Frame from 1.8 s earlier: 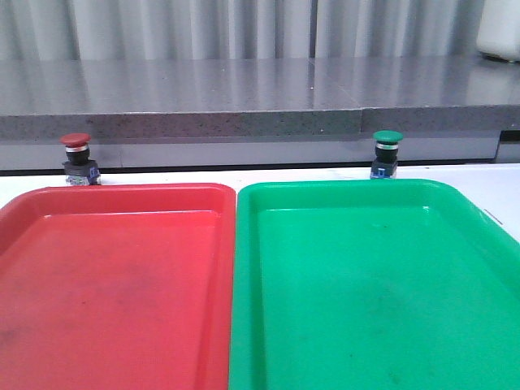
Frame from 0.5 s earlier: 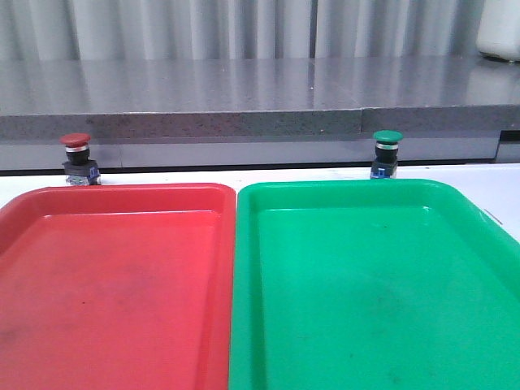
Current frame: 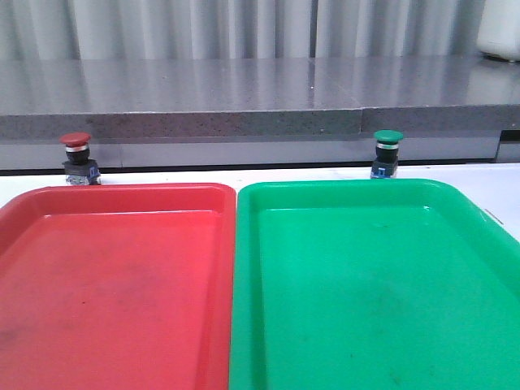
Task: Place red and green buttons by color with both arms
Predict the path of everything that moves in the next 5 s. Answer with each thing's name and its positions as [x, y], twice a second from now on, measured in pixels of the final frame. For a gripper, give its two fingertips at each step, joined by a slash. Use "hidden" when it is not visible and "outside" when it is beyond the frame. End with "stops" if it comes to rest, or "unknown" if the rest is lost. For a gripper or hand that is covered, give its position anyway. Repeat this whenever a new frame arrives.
red push button: [80, 160] [80, 160] [80, 160] [80, 160] [80, 160] [80, 160] [62, 116] [39, 76] [21, 129] [24, 186] [49, 219]
robot's left gripper: outside outside outside [40, 124]/[86, 120] [75, 162]/[114, 160] [88, 174]/[116, 172] [75, 137]/[100, 135] [41, 77]/[73, 75] [13, 115]/[51, 112] [30, 190]/[68, 190] [82, 236]/[116, 238]

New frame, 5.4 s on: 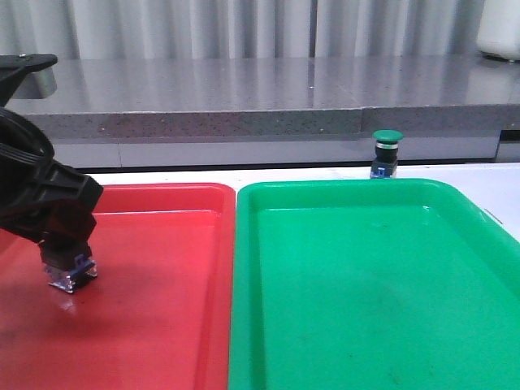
green push button: [386, 155] [386, 155] [386, 155] [386, 155] [386, 155] [386, 155] [386, 155] [386, 155] [386, 155] [387, 154] [408, 127]
robot's left gripper: [95, 264]/[128, 266] [85, 253]/[133, 255] outside/[44, 124] outside outside stops
robot's right gripper: outside outside outside outside outside outside [455, 48]/[516, 41] [377, 107]/[421, 104] [358, 144]/[397, 141] [365, 143]/[390, 141] [384, 66]/[413, 65]

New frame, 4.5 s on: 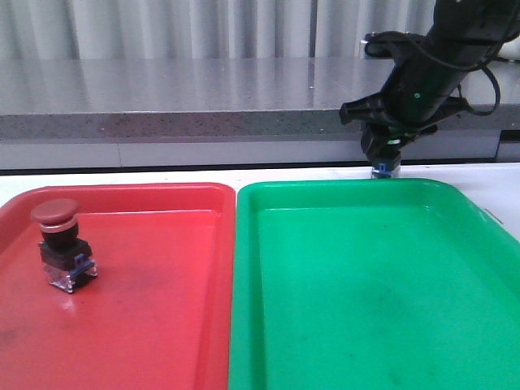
green push button: [386, 155] [407, 128] [423, 113] [406, 186] [393, 241] stops
robot's right gripper: [365, 144]/[390, 142] [384, 68]/[412, 67] [391, 104]/[425, 101] [366, 216]/[399, 210] [355, 234]/[387, 229] [350, 241]/[401, 232] [436, 97]/[498, 89] outside outside outside outside

